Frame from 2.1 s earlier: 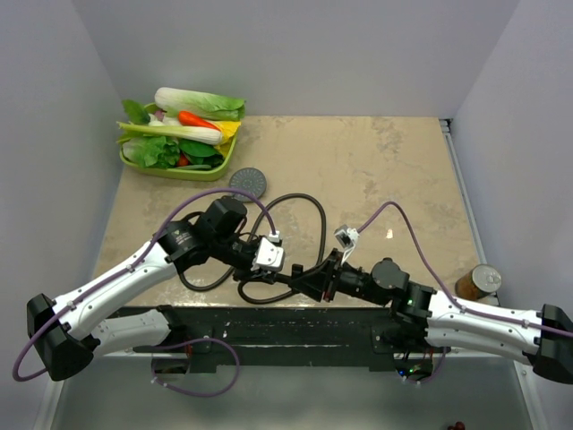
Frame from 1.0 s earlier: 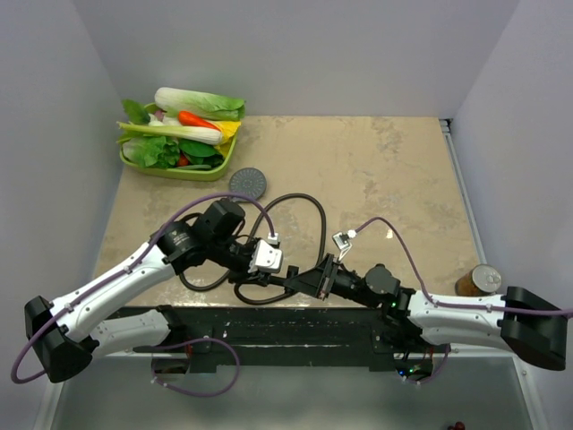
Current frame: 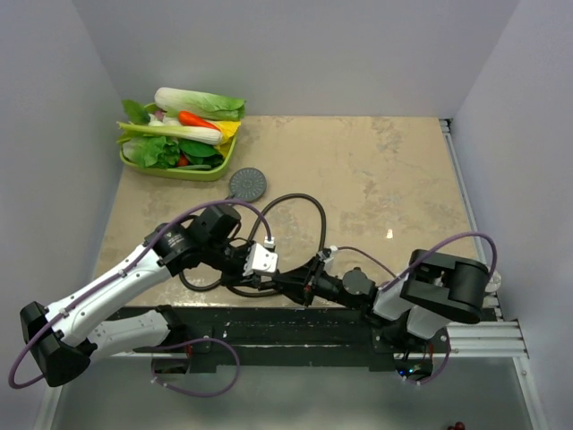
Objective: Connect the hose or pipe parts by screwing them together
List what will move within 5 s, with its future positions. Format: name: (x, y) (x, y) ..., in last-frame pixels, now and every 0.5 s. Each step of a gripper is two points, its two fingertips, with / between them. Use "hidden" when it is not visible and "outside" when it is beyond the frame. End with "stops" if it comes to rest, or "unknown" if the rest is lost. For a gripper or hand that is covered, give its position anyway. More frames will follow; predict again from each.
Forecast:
black T-shaped valve fitting: (278, 281) (283, 281) (296, 274) (315, 259) (311, 255) (304, 256) (291, 266) (285, 269) (283, 270) (282, 268) (281, 265)
robot's left gripper: (261, 276)/(259, 285) (269, 278)/(267, 287) (277, 270)/(275, 279) (285, 269)/(281, 277) (281, 269)/(275, 276) (279, 252)/(275, 260) (275, 258)/(269, 266) (271, 264)/(264, 273) (269, 266)/(263, 275) (273, 263)/(267, 272) (271, 261)/(265, 269)
robot's right gripper: (272, 279)/(271, 285) (268, 286)/(269, 292) (286, 262)/(288, 258) (313, 261)/(317, 251) (313, 244)/(315, 231) (304, 264)/(303, 251) (293, 275)/(291, 261) (284, 274)/(282, 261) (281, 277)/(279, 263) (279, 276)/(278, 262) (277, 273)/(276, 260)

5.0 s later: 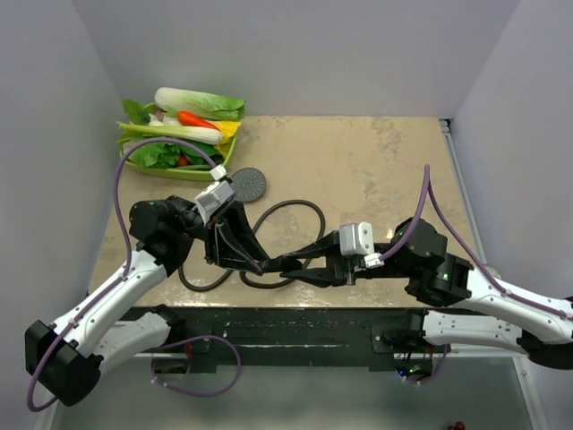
black T-shaped valve fitting: (281, 264) (281, 257) (280, 250) (284, 238) (286, 233) (276, 271) (300, 272) (301, 258) (302, 245) (294, 246) (292, 245)
robot's left gripper: (271, 260)/(265, 269) (271, 253)/(265, 261) (270, 250)/(265, 258) (276, 233)/(272, 241) (277, 230)/(276, 237) (281, 214)/(281, 222) (280, 227)/(279, 234) (280, 228)/(278, 234) (279, 231)/(276, 237) stops
robot's right gripper: (277, 273)/(276, 260) (276, 266)/(277, 253) (275, 263)/(276, 251) (276, 248)/(278, 238) (276, 242)/(279, 234) (270, 278)/(272, 272) (292, 281)/(293, 273) (296, 267)/(299, 257) (297, 252)/(301, 241) (289, 253)/(293, 241) (287, 252)/(290, 240)

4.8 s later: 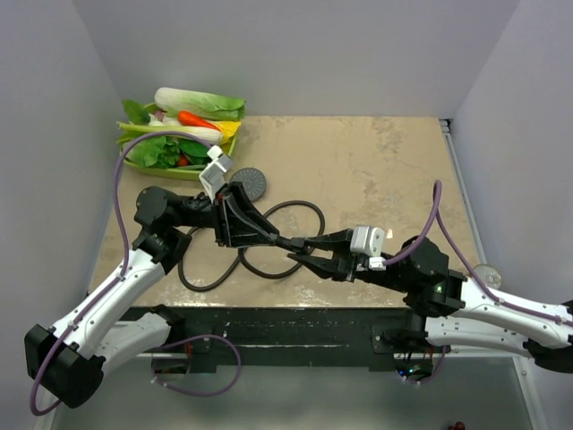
dark flexible shower hose: (254, 244) (254, 244) (253, 244) (252, 244) (251, 245) (241, 253) (234, 257) (233, 256) (233, 256) (231, 252) (230, 248)
black T-shaped valve fitting: (293, 245) (291, 245) (289, 244) (286, 243) (285, 245) (269, 265) (268, 275) (296, 272) (306, 280) (305, 275) (308, 274)
robot's left gripper: (279, 232)/(276, 238) (278, 232)/(275, 239) (273, 236)/(270, 243) (271, 236)/(268, 243) (268, 238)/(265, 246) (272, 229)/(270, 236) (276, 226)/(276, 226) (249, 258)/(249, 258) (241, 273)/(240, 274) (248, 262)/(248, 262) (276, 185)/(276, 185)
robot's right gripper: (288, 252)/(291, 240) (283, 253)/(286, 241) (277, 257)/(280, 246) (274, 254)/(276, 245) (271, 257)/(271, 248) (260, 265)/(258, 259) (257, 279)/(258, 275) (294, 273)/(299, 268) (298, 285)/(304, 282) (297, 279)/(302, 276) (302, 277)/(307, 273)

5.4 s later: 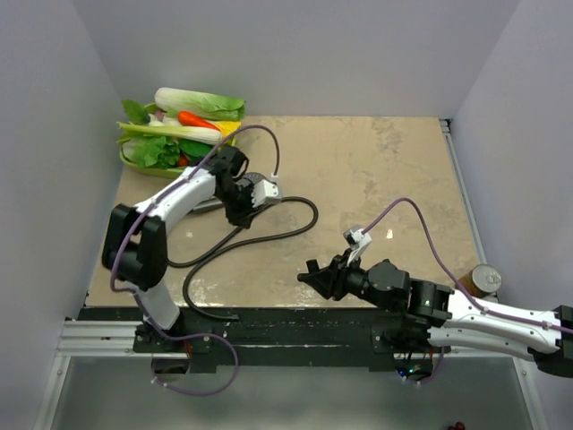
dark flexible shower hose: (228, 245) (227, 245) (227, 245) (230, 244) (234, 242) (239, 244) (254, 225) (261, 216) (261, 216) (261, 216) (261, 221)
black T-shaped valve fitting: (312, 273) (316, 273) (319, 273) (318, 274) (315, 275) (316, 274) (320, 270) stops
robot's left gripper: (248, 220)/(249, 227) (194, 254)/(197, 267) (183, 276)/(187, 287) (185, 286)/(190, 295) (200, 274)/(205, 283) (209, 273)/(210, 274) (268, 209)/(269, 210) (261, 211)/(266, 222) (217, 237)/(220, 248) (220, 227)/(223, 236) (222, 234)/(223, 243)
robot's right gripper: (305, 277)/(310, 274) (308, 277)/(313, 273) (312, 279)/(317, 275) (310, 279)/(315, 275) (308, 280)/(313, 276) (308, 279)/(313, 275) (313, 274)/(318, 270) (315, 273)/(320, 269) (315, 273)/(321, 269) (313, 273)/(318, 269) (318, 273)/(323, 270)

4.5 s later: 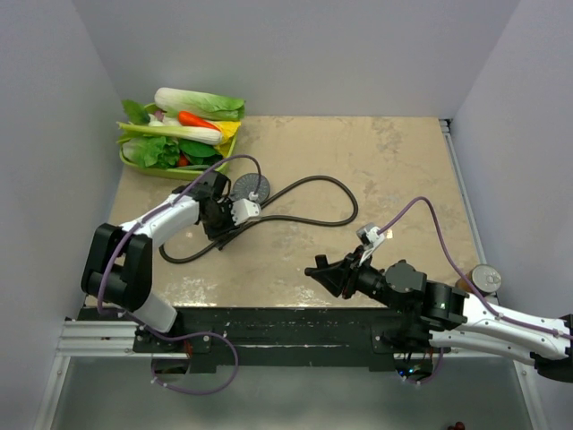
black T-shaped valve fitting: (321, 268) (324, 270) (315, 266) (298, 247) (290, 229) (280, 219) (276, 215) (276, 215) (276, 216) (276, 219) (299, 214)
robot's left gripper: (220, 228)/(222, 238) (222, 235)/(224, 244) (211, 246)/(212, 255) (211, 261)/(211, 271) (247, 281)/(242, 291) (267, 272)/(257, 289) (259, 270)/(244, 286) (256, 290)/(238, 298) (261, 278)/(245, 284) (265, 287)/(258, 290) (267, 293)/(261, 298)
robot's right gripper: (313, 273)/(318, 269) (318, 274)/(324, 271) (312, 273)/(319, 271) (292, 246)/(299, 245) (288, 226)/(295, 226) (274, 218)/(280, 218) (268, 216)/(274, 216) (270, 216)/(275, 216) (270, 218)/(276, 218) (269, 220)/(275, 220) (289, 219)/(294, 219)

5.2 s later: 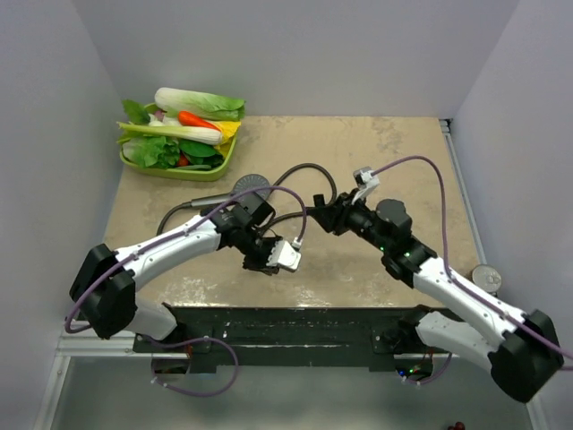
black T-shaped valve fitting: (320, 208) (330, 239) (313, 248) (297, 256) (291, 258) (287, 258) (285, 259) (285, 259) (287, 258) (289, 257) (298, 247)
robot's left gripper: (275, 267)/(272, 274) (284, 254)/(282, 262) (286, 257)/(284, 265) (288, 260)/(286, 268) (287, 264)/(285, 272) (286, 264)/(284, 272) (283, 265)/(281, 272) (278, 267)/(277, 274) (275, 268)/(274, 276) (275, 265)/(275, 272) (280, 248)/(280, 254)
robot's right gripper: (310, 211)/(316, 208) (324, 245)/(328, 238) (299, 262)/(301, 254) (293, 263)/(295, 255) (290, 265)/(292, 257) (290, 265)/(292, 257) (286, 267)/(289, 259) (282, 270)/(285, 263) (281, 271)/(286, 266) (281, 266)/(286, 262) (287, 249)/(291, 245)

